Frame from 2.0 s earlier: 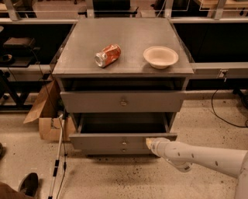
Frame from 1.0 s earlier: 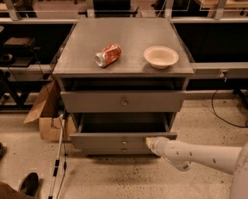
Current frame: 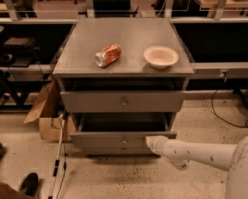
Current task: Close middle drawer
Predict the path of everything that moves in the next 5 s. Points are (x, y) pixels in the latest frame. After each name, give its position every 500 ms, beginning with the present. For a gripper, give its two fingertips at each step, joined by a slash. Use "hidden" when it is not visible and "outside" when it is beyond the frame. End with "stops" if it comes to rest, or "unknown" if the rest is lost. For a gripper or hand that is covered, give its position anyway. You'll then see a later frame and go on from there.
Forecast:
gray drawer with knob: (124, 131) (123, 130) (124, 130) (124, 130) (123, 129) (123, 128) (123, 127) stops
robot gripper: (146, 138)/(149, 137) (146, 137)/(148, 137) (146, 136)/(148, 136) (146, 136)/(148, 135) (146, 134)/(148, 134) (145, 133)/(147, 132) (146, 132)/(148, 131) (146, 131)/(149, 130) (146, 129)/(148, 129) stops

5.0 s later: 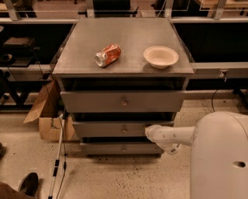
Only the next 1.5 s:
robot gripper: (146, 128)/(148, 128) (146, 130)/(149, 130) (148, 133)/(150, 132) (149, 134)/(152, 133)

